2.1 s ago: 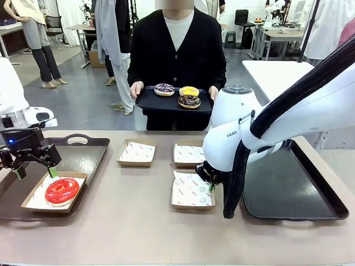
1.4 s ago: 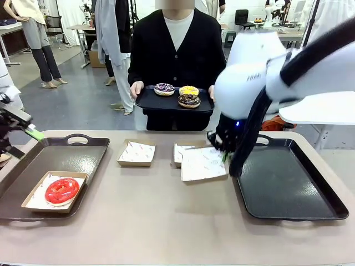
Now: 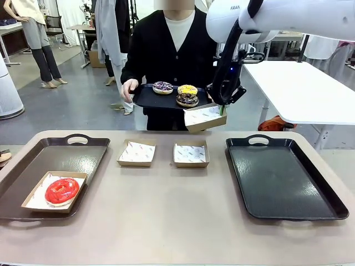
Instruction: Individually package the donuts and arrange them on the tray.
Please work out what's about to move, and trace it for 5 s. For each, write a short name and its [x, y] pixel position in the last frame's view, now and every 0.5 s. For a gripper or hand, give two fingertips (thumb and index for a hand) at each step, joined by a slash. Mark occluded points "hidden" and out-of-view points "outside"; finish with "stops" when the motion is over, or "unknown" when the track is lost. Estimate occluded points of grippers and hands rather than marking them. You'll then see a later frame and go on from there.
chocolate sprinkle donut: [187, 100] [187, 101] [187, 101] [189, 102] [192, 103] [199, 114] [200, 117] stops
dark purple sprinkle donut: [163, 88] [163, 89] [163, 90] [164, 91] [165, 93] [167, 93] [165, 94] [161, 96] [155, 98] [154, 96] [159, 93]
yellow frosted donut: [187, 90] [187, 91] [187, 91] [188, 92] [189, 93] [191, 94] [190, 95] [186, 97] [180, 98] [179, 97] [184, 94]
small black serving tray: [172, 98] [173, 98] [173, 99] [174, 100] [175, 101] [178, 101] [177, 104] [172, 105] [165, 106] [165, 104] [170, 101]
hand on the left: [133, 90]/[130, 101] [154, 93]/[156, 101] [175, 97]/[182, 101] [189, 98]/[198, 100] [193, 98]/[202, 99] [200, 107]/[210, 111] [162, 97]/[162, 104] [136, 97]/[132, 104] [130, 101]/[127, 106] [130, 99]/[126, 104] [135, 96]/[132, 101]
hand on the right: [210, 97]/[213, 101] [210, 98]/[213, 102] [210, 99]/[213, 103] [211, 99]/[214, 103] [212, 100]/[215, 104] [215, 100]/[217, 104] [213, 101]/[216, 105] [209, 102]/[212, 105] [203, 103]/[207, 106] [202, 101]/[206, 105] [208, 100]/[211, 104]

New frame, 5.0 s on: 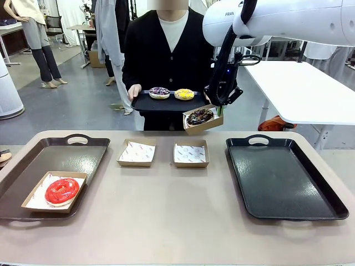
paper-lined cardboard box: [203, 120] [215, 120] [242, 133] [266, 151] [276, 165] [276, 162] [276, 162] [276, 162] [276, 162] [276, 168] [274, 175]
chocolate sprinkle donut: [200, 117] [211, 118] [237, 132] [260, 150] [271, 166] [270, 163] [270, 163] [270, 163] [270, 163] [270, 168] [268, 175]
dark purple sprinkle donut: [159, 93] [163, 91] stops
small black serving tray: [170, 101] [174, 100] [177, 99] [178, 100] [177, 101] stops
hand on the left: [135, 96]/[132, 101] [139, 93]/[136, 98] stops
robot's left gripper: outside outside [41, 106]/[25, 124] [80, 113]/[58, 124] [106, 126]/[82, 131] [120, 133]/[96, 133] [128, 141]/[104, 140] [128, 141]/[104, 140] [128, 141]/[104, 140] [128, 142]/[105, 141] [130, 146]/[107, 145]
robot's right gripper: [220, 114]/[220, 114] [228, 114]/[227, 114] [264, 126]/[263, 126] [287, 148]/[286, 148] [293, 161]/[292, 161] [292, 158]/[292, 158] [292, 158]/[292, 158] [292, 158]/[292, 158] [292, 158]/[292, 158] [293, 161]/[292, 161] [290, 171]/[289, 171]

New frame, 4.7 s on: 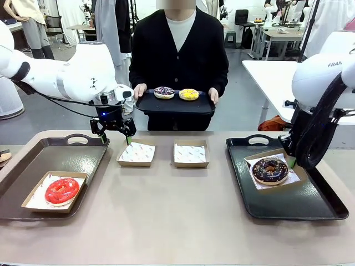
paper-lined cardboard box: [276, 171] [273, 178] [270, 185] [268, 188] [268, 190] stops
paper-lined cardboard box: [137, 153] [137, 153] [137, 153] [137, 153] [137, 153] [137, 153] [138, 153] [138, 153] [139, 154] [138, 144] [138, 122]
chocolate sprinkle donut: [270, 171] [267, 178] [264, 185] [263, 188] [263, 190] stops
robot's left gripper: [129, 144]/[106, 142] [132, 147]/[110, 145] [135, 150]/[113, 149] [134, 150]/[112, 149] [134, 151]/[112, 150] [126, 153]/[121, 153] [127, 152]/[121, 152] [124, 152]/[123, 152] [124, 153]/[123, 153] [123, 143]/[122, 143] [121, 116]/[121, 116]
robot's right gripper: [292, 165]/[292, 165] [287, 174]/[287, 174] [284, 180]/[284, 180] [283, 183]/[283, 183] [283, 186]/[282, 186] [294, 184]/[274, 183] [295, 184]/[272, 183] [299, 179]/[272, 177] [301, 181]/[273, 178] [315, 170]/[288, 164] [349, 161]/[336, 142]

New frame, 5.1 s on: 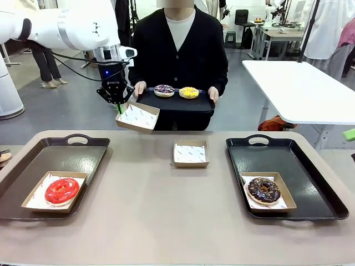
dark purple sprinkle donut: [164, 91] [165, 90] [165, 91] [165, 93] [158, 83] [149, 100] [142, 113] stops
yellow frosted donut: [189, 93] [189, 92] [190, 93] [189, 95] [188, 95] [188, 94] [188, 94] [185, 95] stops
small black serving tray: [175, 100] [175, 99] [176, 101] [175, 102] [174, 102] [174, 102] [174, 102] [172, 103] stops
hand on the left: [140, 93]/[137, 97] [142, 86]/[140, 87] [157, 88]/[170, 83] [160, 96]/[174, 93] [150, 86]/[168, 82] [136, 104]/[160, 99] [127, 114]/[155, 113] [131, 104]/[142, 106] [134, 96]/[132, 100] stops
hand on the right: [212, 99]/[215, 103] [212, 99]/[215, 103] [212, 100]/[215, 104] [211, 101]/[214, 105] [210, 101]/[214, 105] [210, 101]/[214, 105] [211, 101]/[214, 105] [208, 101]/[211, 105] stops
robot's right gripper: [354, 160]/[345, 139] outside outside stops

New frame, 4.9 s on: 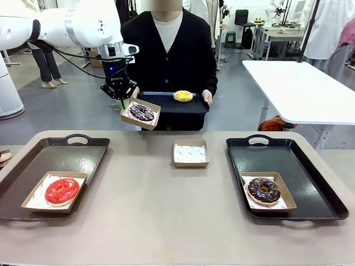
paper-lined cardboard box: [141, 114] [141, 114] [119, 119] [98, 123] [80, 129] [75, 140] [73, 146] [73, 145] [72, 146] [66, 150] [67, 152]
dark purple sprinkle donut: [141, 113] [141, 113] [121, 119] [100, 124] [82, 131] [78, 142] [76, 147] [76, 147] [74, 148] [68, 152] [70, 155]
robot's left gripper: [125, 108]/[125, 108] [125, 108]/[125, 108] [109, 98]/[108, 98] [76, 112]/[76, 112] [62, 126]/[61, 126] [56, 140]/[56, 140] [56, 142]/[55, 142] [56, 142]/[55, 142] [55, 142]/[54, 142] [47, 147]/[47, 147] [49, 149]/[49, 149]
robot's right gripper: outside outside outside [315, 122]/[304, 104] [266, 124]/[246, 116] [239, 133]/[218, 131] [237, 134]/[216, 133] [237, 134]/[217, 132] [239, 134]/[218, 134] [228, 131]/[204, 131] [213, 134]/[190, 131]

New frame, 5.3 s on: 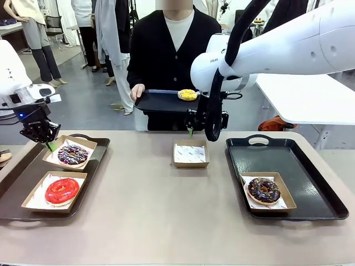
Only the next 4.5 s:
paper-lined cardboard box: [70, 154] [75, 153] [77, 152] [77, 153] [78, 153] [79, 153] [80, 153] [80, 153] [79, 155] [79, 156]
dark purple sprinkle donut: [73, 156] [77, 155] [80, 155] stops
robot's left gripper: [53, 150]/[53, 150] [58, 149]/[58, 149] [60, 149]/[59, 149] [59, 149]/[59, 149] [62, 149]/[62, 149] [63, 149]/[62, 149] [62, 150]/[62, 150] [69, 149]/[56, 150] [72, 147]/[53, 148] [72, 147]/[51, 147]
robot's right gripper: [214, 137]/[191, 136] [216, 145]/[194, 145] [221, 151]/[199, 149] [221, 155]/[199, 153] [220, 158]/[198, 156] [220, 156]/[198, 155] [220, 156]/[198, 154] [212, 158]/[205, 157] [210, 158]/[207, 158] [208, 158]/[208, 158]

